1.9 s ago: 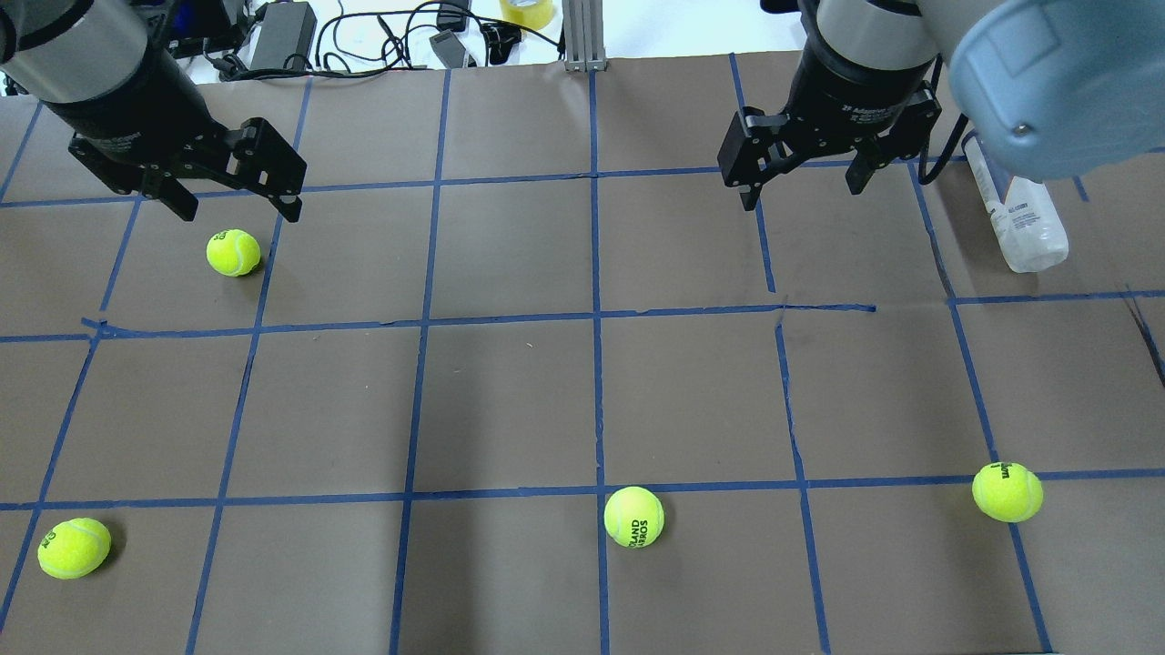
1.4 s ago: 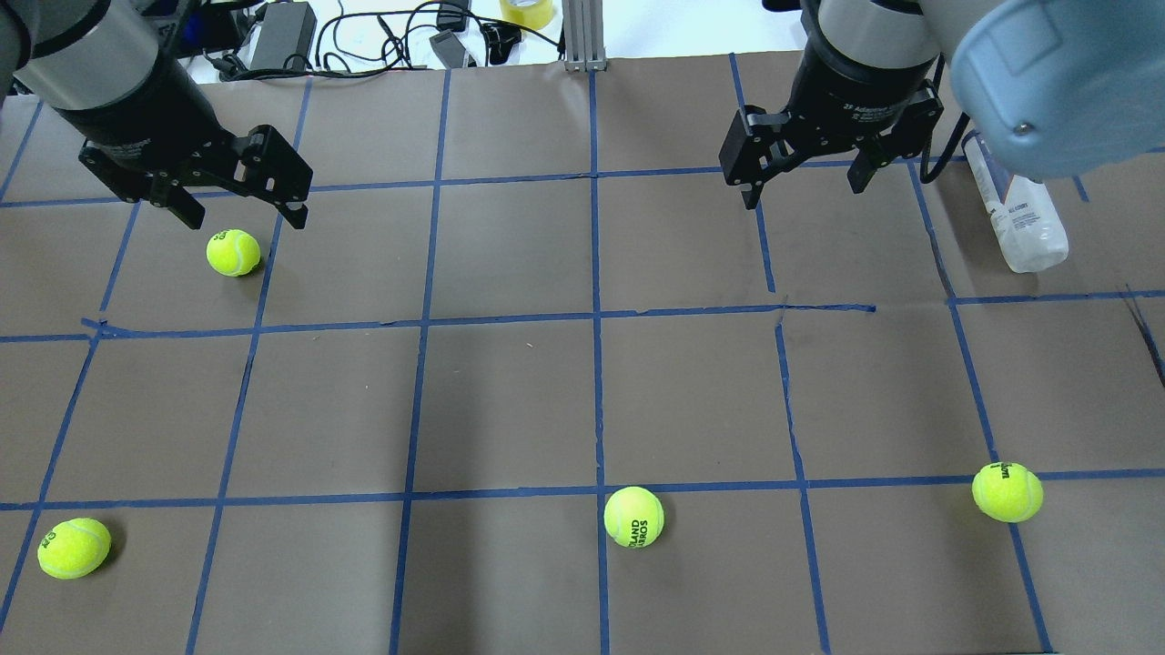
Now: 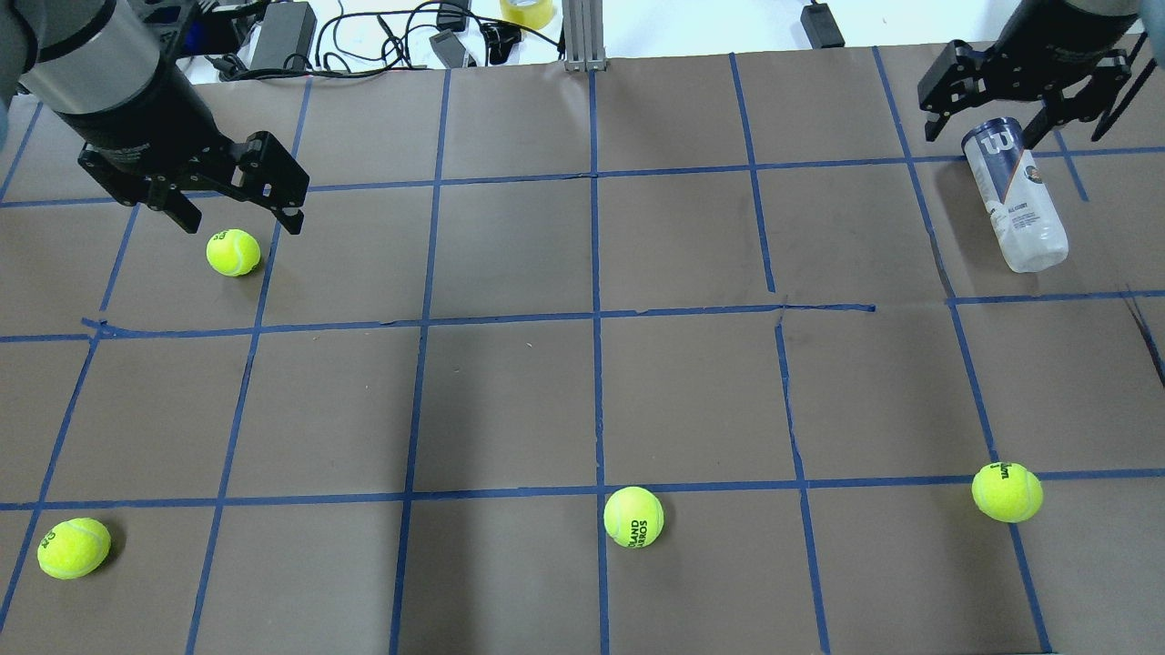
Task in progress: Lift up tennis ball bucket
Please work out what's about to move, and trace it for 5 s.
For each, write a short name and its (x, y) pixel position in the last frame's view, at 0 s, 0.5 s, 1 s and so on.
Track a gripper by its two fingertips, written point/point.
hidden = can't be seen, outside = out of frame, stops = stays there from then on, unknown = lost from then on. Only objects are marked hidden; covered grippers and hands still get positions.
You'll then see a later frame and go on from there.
white and blue tennis ball can: (1016, 195) (1016, 195) (1016, 195) (1017, 195) (1015, 192) (1004, 184) (975, 170) (827, 153) (667, 168) (551, 195) (523, 208)
robot's left gripper: (202, 227)/(296, 227) (227, 227)/(318, 224) (233, 233)/(322, 230) (234, 242)/(323, 239) (235, 243)/(323, 240) (235, 243)/(323, 241) (233, 247)/(322, 244) (205, 254)/(297, 256) (197, 246)/(290, 248) (154, 239)/(249, 234) (139, 241)/(234, 233)
robot's right gripper: (934, 135)/(1024, 142) (987, 164)/(1066, 166) (1005, 191)/(1072, 185) (995, 206)/(1057, 201) (988, 217)/(1048, 212) (989, 219)/(1037, 215) (953, 200)/(999, 191) (811, 181)/(853, 161) (656, 202)/(690, 170) (562, 229)/(588, 187) (518, 246)/(539, 199)

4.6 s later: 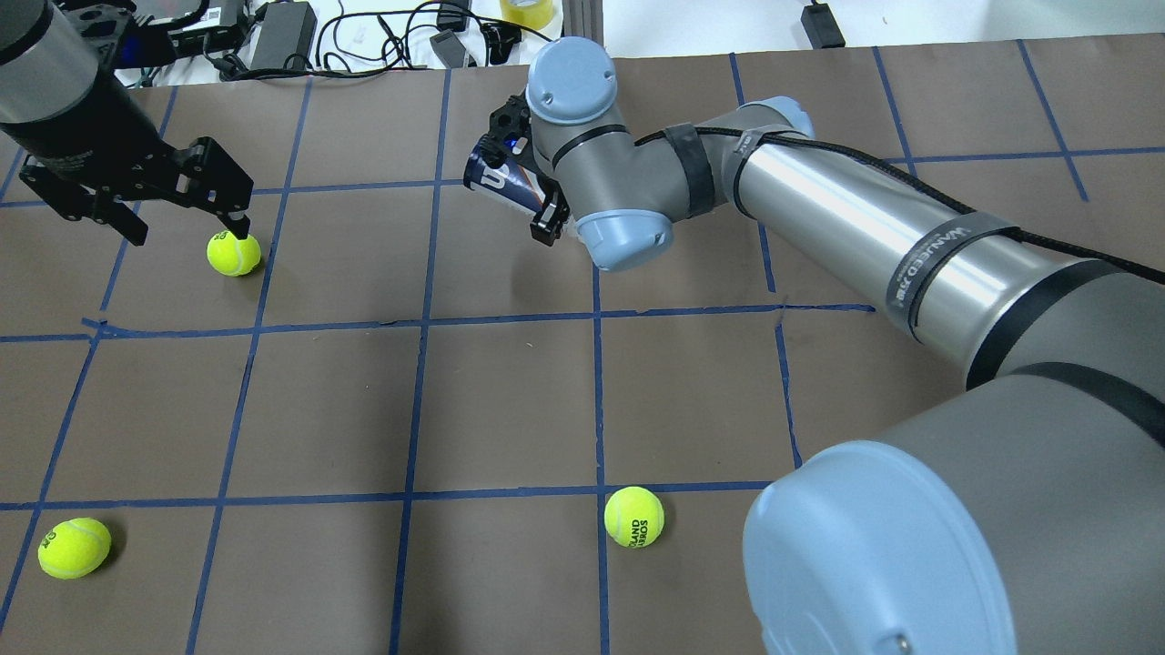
white and blue tennis ball can: (539, 198) (521, 209) (504, 219) (497, 222) (508, 232) stops
robot's left gripper: (150, 239)/(245, 233) (139, 241)/(234, 233) (143, 242)/(238, 233) (145, 234)/(239, 226) (146, 229)/(240, 221) (147, 228)/(241, 220) (142, 229)/(236, 221) (172, 227)/(259, 215) (245, 213)/(317, 194) (281, 211)/(346, 188) (325, 202)/(381, 173)
robot's right gripper: (555, 231)/(580, 188) (516, 247)/(536, 200) (508, 263)/(526, 217) (513, 245)/(522, 197) (531, 257)/(528, 211) (536, 266)/(532, 213) (535, 241)/(533, 178) (593, 181)/(610, 111) (677, 129)/(723, 59) (755, 122)/(823, 59) (770, 147)/(858, 102)

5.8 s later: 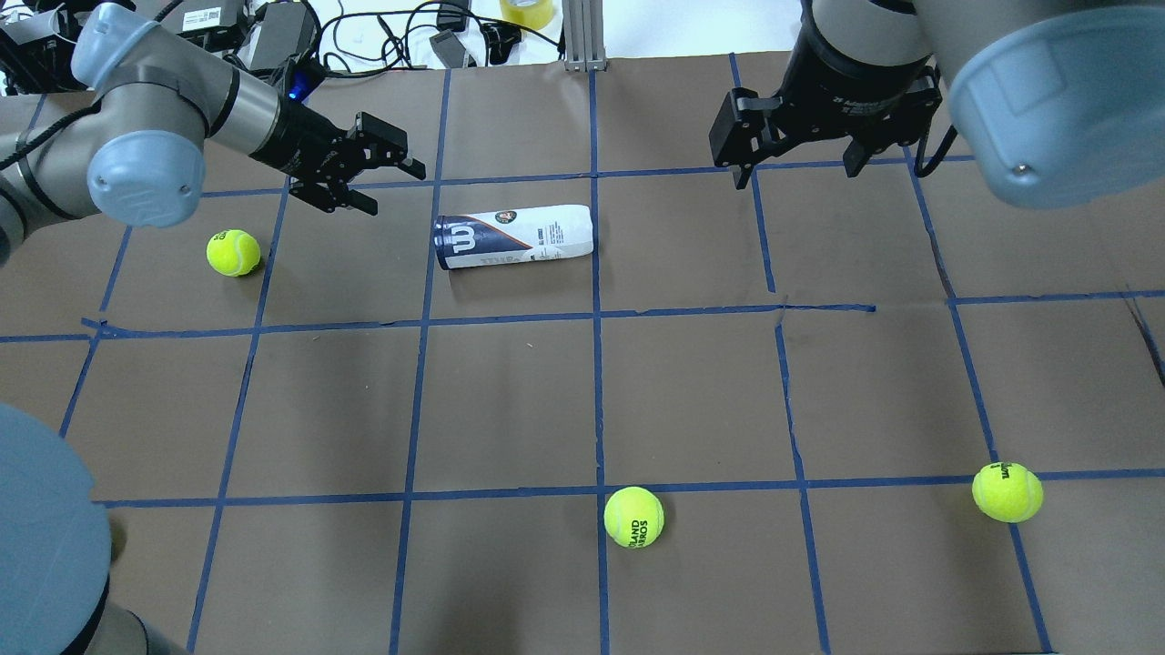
white and blue tennis ball can: (513, 237) (513, 237) (513, 237) (513, 237) (522, 235) (530, 232) (501, 212) (472, 193) (448, 179) stops
robot's left gripper: (378, 208)/(422, 175) (390, 218)/(432, 185) (402, 219)/(442, 184) (426, 229)/(462, 195) (448, 237)/(484, 203) (467, 236)/(490, 213) (462, 194)/(467, 188) (436, 139)/(436, 139) (442, 132)/(442, 132) (451, 128)/(451, 128) (460, 129)/(460, 129)
robot's right gripper: (743, 178)/(844, 168) (736, 179)/(839, 179) (742, 172)/(846, 171) (771, 156)/(875, 158) (780, 153)/(885, 154) stops

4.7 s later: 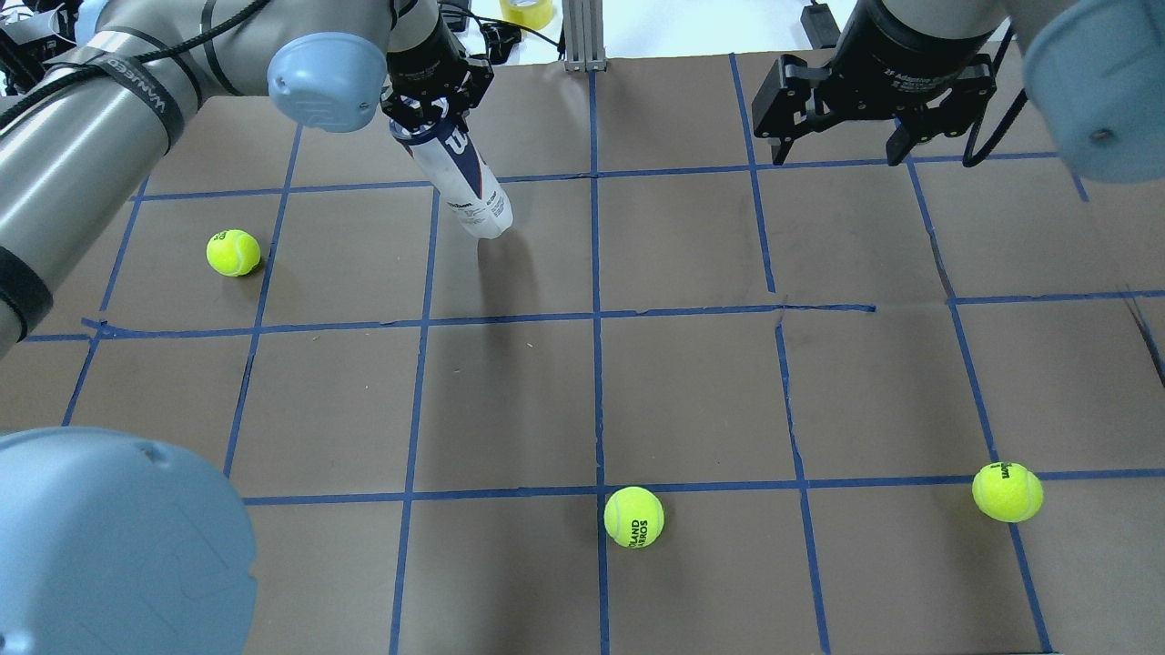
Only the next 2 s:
white and blue tennis ball can: (453, 173) (455, 178) (464, 195) stops
robot's left gripper: (457, 128)/(457, 128) (460, 131)/(460, 131) (471, 152)/(471, 152) (476, 161)/(494, 157) (455, 152)/(524, 130)

